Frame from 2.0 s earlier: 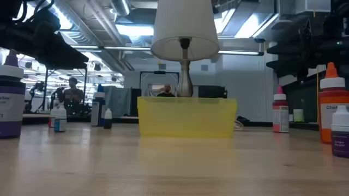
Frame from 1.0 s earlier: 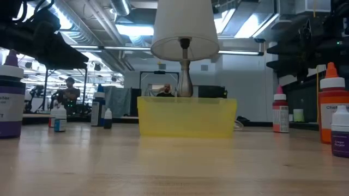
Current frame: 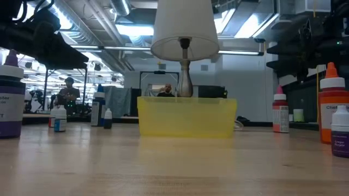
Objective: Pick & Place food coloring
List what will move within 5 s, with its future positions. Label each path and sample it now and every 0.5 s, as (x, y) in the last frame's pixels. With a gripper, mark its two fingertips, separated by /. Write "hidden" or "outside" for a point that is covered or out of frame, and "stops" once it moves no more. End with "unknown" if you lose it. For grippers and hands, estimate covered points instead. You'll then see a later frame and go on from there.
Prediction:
robot's left gripper: (87, 66)/(89, 61) (87, 66)/(89, 61) (87, 66)/(89, 61) (87, 66)/(89, 60) (86, 66)/(89, 61) (88, 63)/(91, 55) (89, 36)/(95, 27) (94, 21)/(105, 12) (104, 29)/(119, 22) (78, 41)/(95, 40) (68, 48)/(81, 48)

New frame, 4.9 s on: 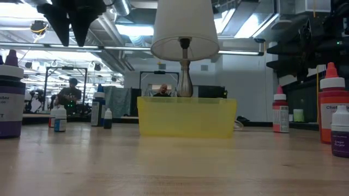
small red food coloring bottle with white cap: (53, 118) (53, 118) (53, 118) (53, 118) (53, 118) (53, 118) (55, 115) (64, 102) (74, 77) (96, 65) (137, 68)
robot's left gripper: (68, 46)/(82, 47) (60, 57)/(70, 60) (52, 79)/(60, 84) (49, 100)/(58, 106) (51, 111)/(58, 117) (57, 113)/(62, 117) (58, 114)/(60, 116) (69, 100)/(71, 101) (76, 70)/(78, 68) (95, 61)/(96, 60) (142, 62)/(144, 61)

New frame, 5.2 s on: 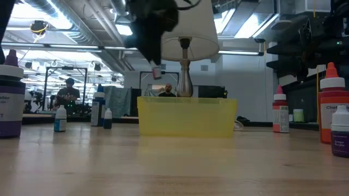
small red food coloring bottle with white cap: (156, 70) (159, 100) (152, 116) (150, 121) stops
small black food coloring bottle with white cap: (108, 119) (108, 119) (108, 119) (108, 119) (108, 119) (108, 119) (108, 119) (108, 119) (108, 119) (108, 119) (112, 112)
robot's left gripper: (158, 67)/(159, 65) (162, 96)/(164, 96) (155, 113)/(156, 113) (153, 113)/(157, 113) (155, 97)/(164, 94) (131, 84)/(137, 79) (107, 98)/(112, 97) (110, 109)/(114, 110) (108, 115)/(112, 117) (109, 115)/(112, 116) (114, 108)/(115, 108)

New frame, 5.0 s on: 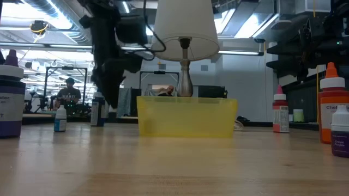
small black food coloring bottle with white cap: (112, 112) (135, 66) (158, 61) (171, 65) (169, 82) (168, 97) (167, 113) (166, 122) stops
robot's left gripper: (114, 108)/(115, 108) (136, 62)/(137, 61) (164, 51)/(165, 50) (170, 55)/(171, 54) (169, 75)/(170, 74) (170, 105)/(171, 105) (170, 113)/(172, 113) (164, 110)/(169, 111) (143, 83)/(153, 82) (116, 62)/(129, 60) (79, 71)/(96, 70)

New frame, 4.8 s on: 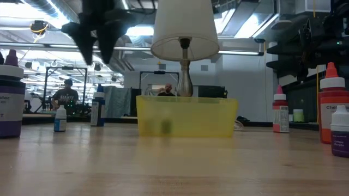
small blue food coloring bottle with white cap: (61, 119) (61, 119) (61, 119) (61, 119) (61, 119) (67, 114) (101, 91) (136, 68) (158, 63) (163, 84) (169, 106)
robot's left gripper: (91, 66)/(106, 65) (71, 83)/(90, 83) (59, 106)/(80, 107) (57, 120)/(77, 122) (54, 119)/(69, 122) (59, 120)/(65, 121) (89, 97)/(94, 96) (133, 60)/(137, 58) (169, 60)/(172, 57) (175, 89)/(177, 88) (176, 114)/(177, 114)

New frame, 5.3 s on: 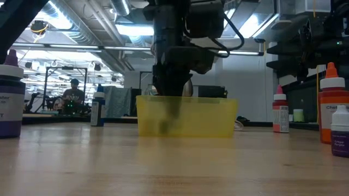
robot's left gripper: (174, 117)/(176, 117) (173, 117)/(176, 117) (175, 102)/(181, 100) (160, 65)/(163, 57) (112, 58)/(105, 46) (47, 65)/(26, 52) (5, 77)/outside outside outside outside outside

